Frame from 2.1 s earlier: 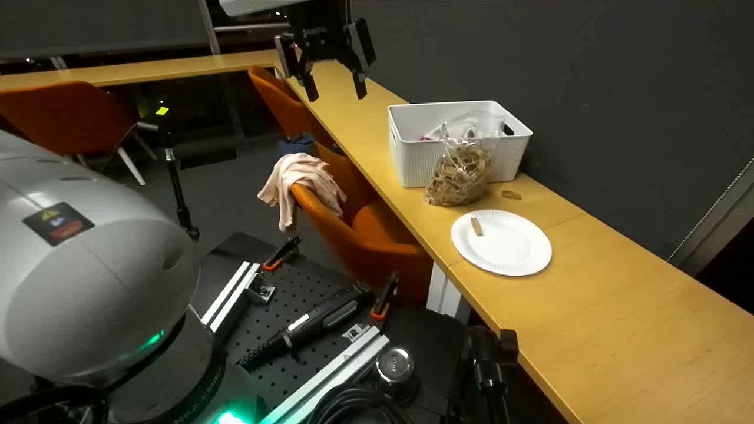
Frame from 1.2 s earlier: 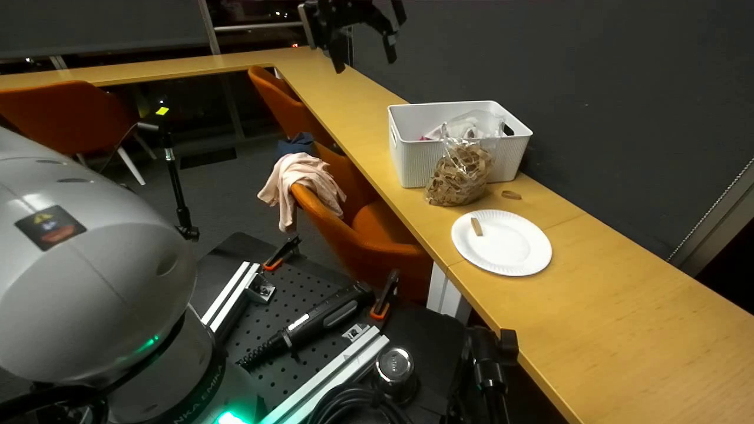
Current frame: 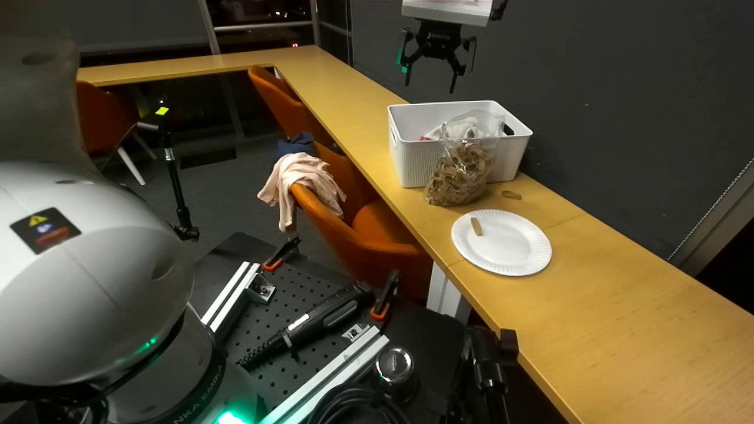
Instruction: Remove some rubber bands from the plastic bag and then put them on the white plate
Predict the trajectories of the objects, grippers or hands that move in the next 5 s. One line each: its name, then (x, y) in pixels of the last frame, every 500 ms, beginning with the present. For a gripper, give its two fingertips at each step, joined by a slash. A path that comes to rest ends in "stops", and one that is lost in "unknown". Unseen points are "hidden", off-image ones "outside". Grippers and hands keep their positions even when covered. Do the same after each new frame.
gripper: (451, 92)/(411, 86) (456, 110)/(418, 102) (470, 111)/(432, 102) (500, 129)/(462, 120) (491, 130)/(457, 127) (485, 127)/(471, 127) (477, 126)/(477, 126) (474, 146)/(473, 146) (483, 157)/(466, 156) (492, 160)/(460, 158) (491, 165)/(462, 163)

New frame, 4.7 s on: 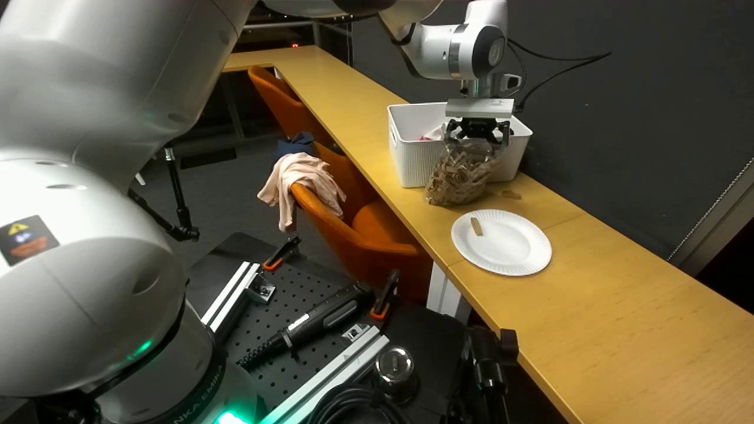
tan rubber bands: (470, 163) (473, 164) (476, 148) (479, 132) (488, 149) (500, 175) (511, 200) (508, 216) (504, 230) stops
gripper: (491, 162)/(461, 160) (487, 168)/(466, 166) (478, 164)/(477, 164) (485, 137)/(484, 137) (498, 108)/(497, 108) (532, 142)/(531, 142) (524, 201)/(523, 201) (521, 208)/(512, 203) (538, 195)/(510, 183) (528, 187)/(500, 175) (506, 202)/(498, 198)

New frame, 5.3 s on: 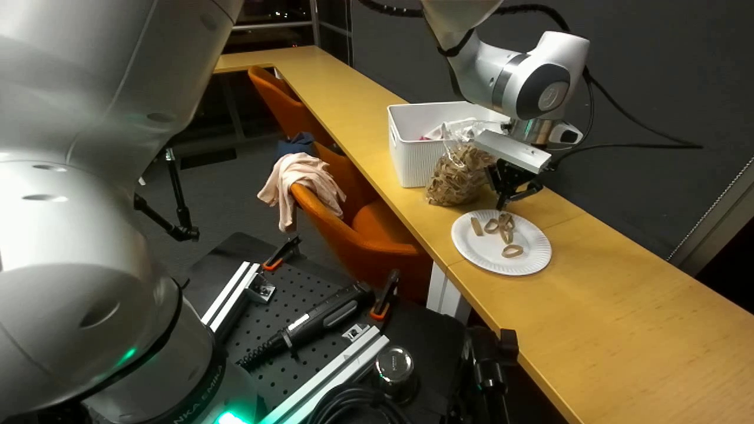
tan rubber bands: (468, 164) (468, 164) (468, 164) (468, 164) (468, 164) (468, 165) (467, 167) (466, 170) (466, 172) (470, 166) (482, 147)
gripper: (501, 210)/(500, 210) (509, 206)/(509, 206) (528, 143)/(528, 143) (500, 118)/(499, 118) (478, 135)/(478, 135) (483, 148)/(470, 146) (475, 163)/(465, 161) (480, 172)/(455, 165) (474, 176)/(457, 172) (470, 170)/(467, 169) (487, 152)/(483, 151)

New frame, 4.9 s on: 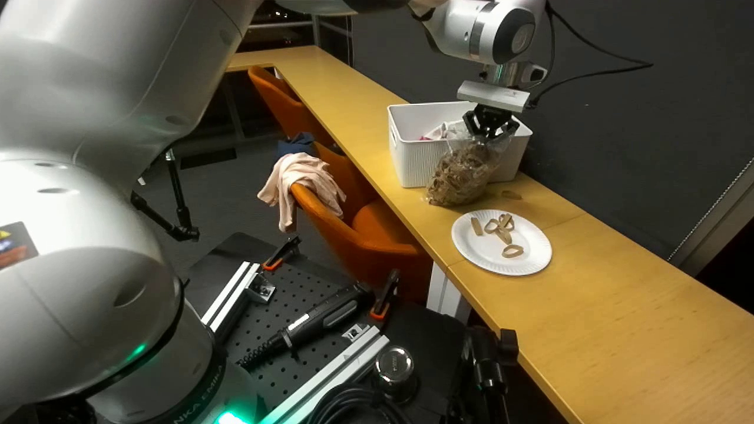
tan rubber bands: (479, 151) (496, 123) (514, 135) (514, 196) (497, 226) (494, 237) stops
gripper: (484, 155)/(481, 154) (502, 125)/(499, 124) (521, 142)/(517, 141) (518, 202)/(515, 200) (508, 217)/(497, 211) (525, 218)/(495, 202) (578, 151)/(533, 141) (547, 95)/(504, 93) (494, 118)/(462, 116) (482, 130)/(471, 129) (480, 151)/(480, 151)

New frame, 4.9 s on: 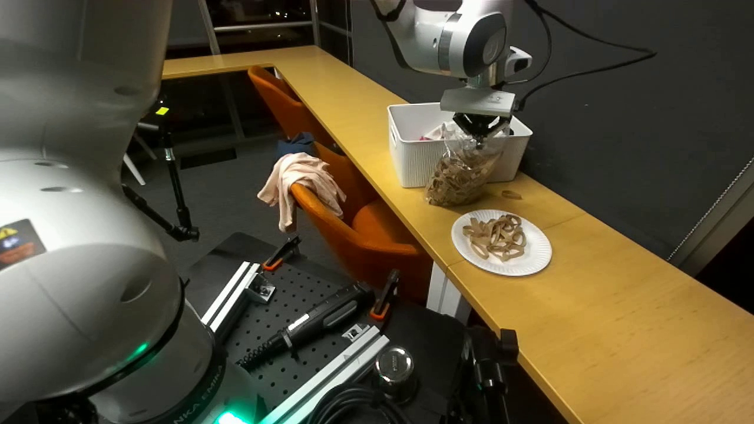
tan rubber bands: (467, 170) (466, 170) (465, 172) (465, 175) (468, 175) (476, 161) (487, 136) (505, 121) (516, 164) (511, 210) (502, 230)
gripper: (480, 148)/(480, 148) (474, 160)/(474, 160) (474, 165)/(461, 164) (481, 173)/(451, 169) (479, 176)/(459, 174) (472, 172)/(470, 171) (485, 141)/(482, 140) (509, 113)/(506, 112) (529, 161)/(526, 160) (512, 210)/(509, 208) (516, 214)/(496, 203)

